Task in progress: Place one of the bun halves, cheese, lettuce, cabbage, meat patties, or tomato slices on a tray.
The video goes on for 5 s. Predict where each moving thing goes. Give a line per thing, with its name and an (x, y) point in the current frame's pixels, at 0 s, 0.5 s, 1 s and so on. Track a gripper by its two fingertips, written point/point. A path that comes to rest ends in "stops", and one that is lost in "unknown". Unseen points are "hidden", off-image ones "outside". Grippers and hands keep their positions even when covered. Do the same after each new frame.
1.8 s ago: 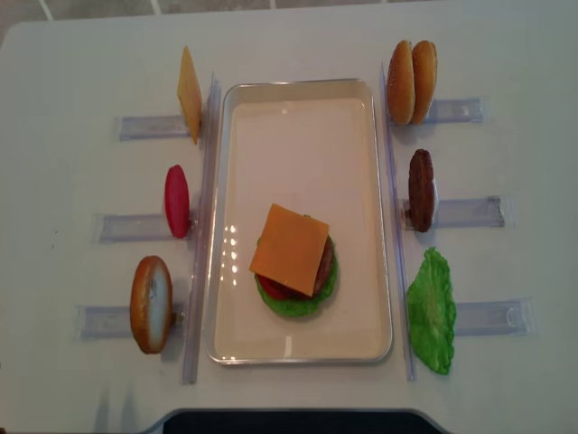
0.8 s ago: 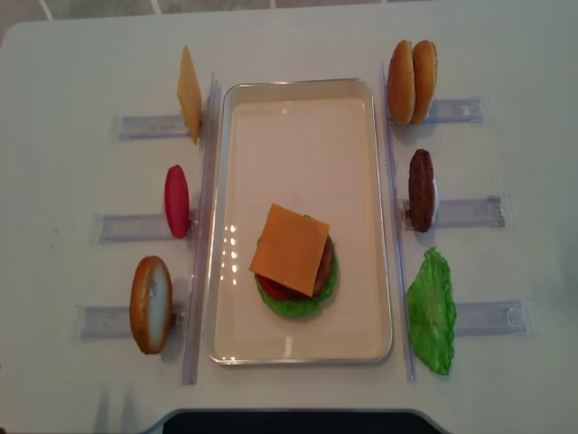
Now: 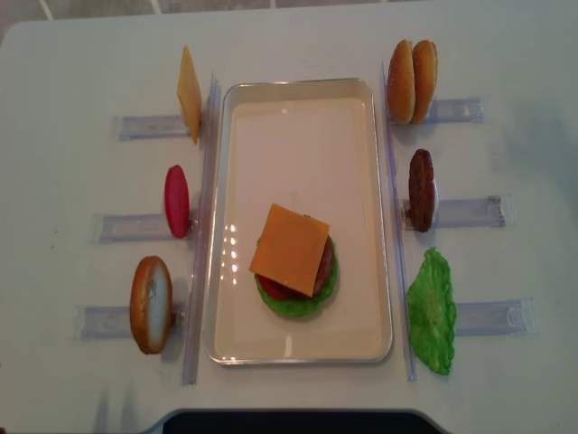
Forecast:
sesame top bun half: (401, 82) (401, 82) (401, 82) (401, 82) (401, 82) (401, 83) (399, 83) (406, 65) (417, 31) (450, 54) (487, 93)
black robot gripper: outside outside outside (386, 54)/(427, 52) (381, 74)/(421, 72) (382, 83)/(417, 79) (387, 87)/(414, 84) (394, 69)/(420, 64) (405, 32)/(433, 27) (438, 55)/(466, 49) (474, 93)/(501, 87)

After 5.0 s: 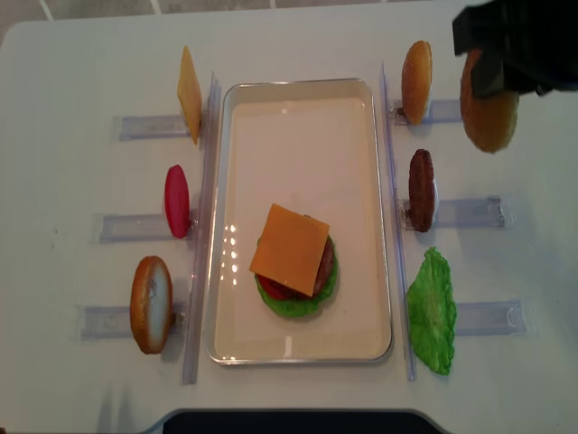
sesame top bun half: (490, 96) (523, 186) (462, 225) (354, 243) (274, 251) (283, 246) (287, 262) (284, 263) (283, 262) (283, 259) (284, 254)
black robot gripper: (477, 96)/(504, 90) (509, 193)/(534, 191) (450, 231)/(473, 231) (343, 248)/(364, 251) (266, 253)/(284, 260) (280, 242)/(295, 253) (282, 256)/(297, 266) (279, 256)/(294, 266) (277, 255)/(293, 265) (278, 252)/(293, 262) (278, 247)/(294, 257)

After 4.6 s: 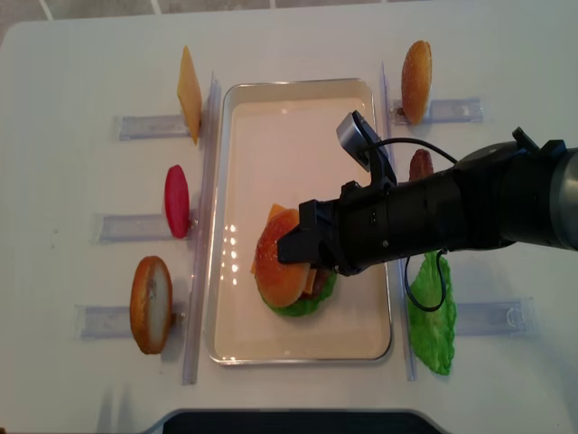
sesame top bun half: (284, 259) (284, 253) (284, 250) (289, 251) (293, 252) (296, 253) stops
black robot gripper: (278, 251)/(294, 261) (278, 246)/(294, 256) (279, 244)/(294, 255) (284, 241)/(302, 254) (288, 238)/(309, 254) (305, 233)/(328, 249) (369, 216)/(391, 230) (462, 186)/(480, 201) outside outside outside

